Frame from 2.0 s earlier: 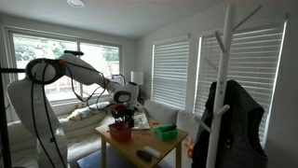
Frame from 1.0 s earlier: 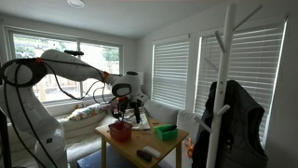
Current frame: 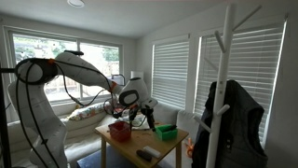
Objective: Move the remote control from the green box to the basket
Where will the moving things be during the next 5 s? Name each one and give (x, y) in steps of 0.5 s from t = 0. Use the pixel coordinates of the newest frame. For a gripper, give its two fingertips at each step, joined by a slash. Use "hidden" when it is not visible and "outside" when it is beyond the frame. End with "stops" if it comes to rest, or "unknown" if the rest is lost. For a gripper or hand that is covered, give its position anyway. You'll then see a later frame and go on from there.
gripper: (155, 131)/(154, 123) (165, 127)/(162, 119) (169, 127)/(166, 119) (174, 122)/(169, 115) (178, 123)/(171, 118) (176, 127)/(173, 124) (178, 128)/(174, 125) (179, 126)/(174, 123) (179, 128)/(173, 125) stops

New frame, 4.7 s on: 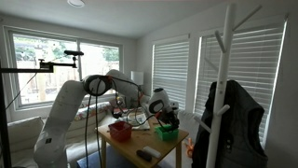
black remote control: (169, 129) (169, 127) (157, 116) (143, 106) (139, 108) (135, 110) (130, 110) (123, 112) (124, 115) (125, 118) (125, 121)
gripper: (178, 128)/(174, 126) (179, 123)/(176, 121) (171, 110)/(168, 108) (153, 104)/(151, 101) (151, 109)/(149, 106) (144, 108)/(141, 106) (140, 107)/(137, 105) (134, 111)/(132, 109) (132, 121)/(131, 119) (134, 119)/(133, 117) (136, 118)/(135, 117)

